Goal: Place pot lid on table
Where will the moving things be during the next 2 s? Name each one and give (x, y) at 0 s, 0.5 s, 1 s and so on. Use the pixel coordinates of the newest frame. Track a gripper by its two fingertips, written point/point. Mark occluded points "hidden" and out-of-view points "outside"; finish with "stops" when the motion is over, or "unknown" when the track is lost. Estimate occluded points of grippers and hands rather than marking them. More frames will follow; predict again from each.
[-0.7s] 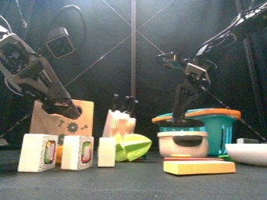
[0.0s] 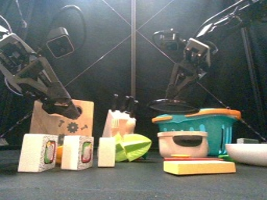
black pot lid: (173, 106) (180, 124) (173, 136) (150, 143) (134, 143)
green toy lettuce: (130, 147) (130, 147) (129, 147) (118, 147) (106, 147)
white toy sushi piece: (107, 152) (107, 152) (107, 152) (103, 152) (98, 152)
left gripper: (78, 118)/(80, 114) (76, 112)/(82, 106) (55, 96)/(79, 95) (52, 97)/(76, 96) (51, 99)/(75, 97)
right gripper: (171, 101)/(168, 100) (175, 118)/(171, 117) (165, 131)/(161, 129) (140, 136)/(141, 135) (123, 137)/(131, 136)

